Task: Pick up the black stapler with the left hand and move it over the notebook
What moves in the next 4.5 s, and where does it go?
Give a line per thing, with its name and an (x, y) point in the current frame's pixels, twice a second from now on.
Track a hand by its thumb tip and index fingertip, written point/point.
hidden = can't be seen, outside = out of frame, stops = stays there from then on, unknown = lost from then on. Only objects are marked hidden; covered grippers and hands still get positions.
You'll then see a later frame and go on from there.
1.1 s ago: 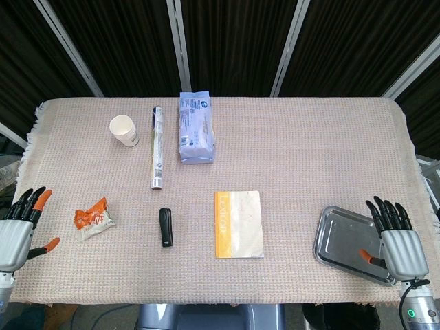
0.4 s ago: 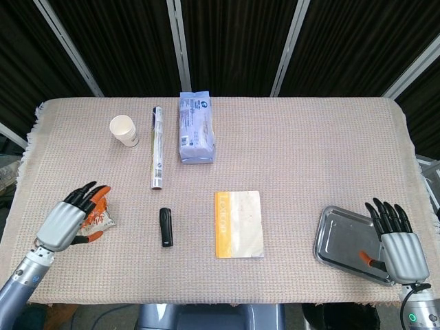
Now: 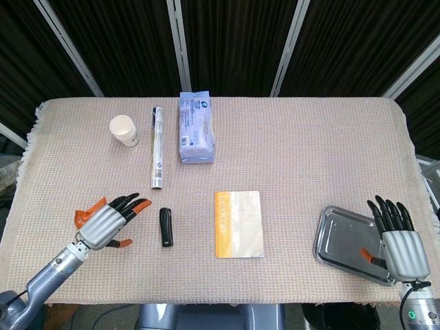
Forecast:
black stapler: (166, 228) (166, 228) (166, 228) (168, 227) (162, 228) (178, 221) (210, 210) (238, 214) (239, 216) (242, 216)
left robot hand: (131, 241)/(151, 202) (154, 243)/(178, 208) (157, 242)/(180, 217) (165, 236)/(173, 225) (164, 237)/(168, 226) (181, 230)/(184, 220) (214, 218)/(216, 208) (242, 222)/(245, 213) (241, 225)/(249, 212) (239, 233)/(267, 199)
right robot hand: (361, 250)/(368, 201) (363, 247)/(371, 199) (368, 244)/(378, 196) (366, 245)/(375, 197) (366, 245)/(377, 198) (366, 247)/(376, 199) (360, 250)/(365, 201) (354, 250)/(358, 201) stops

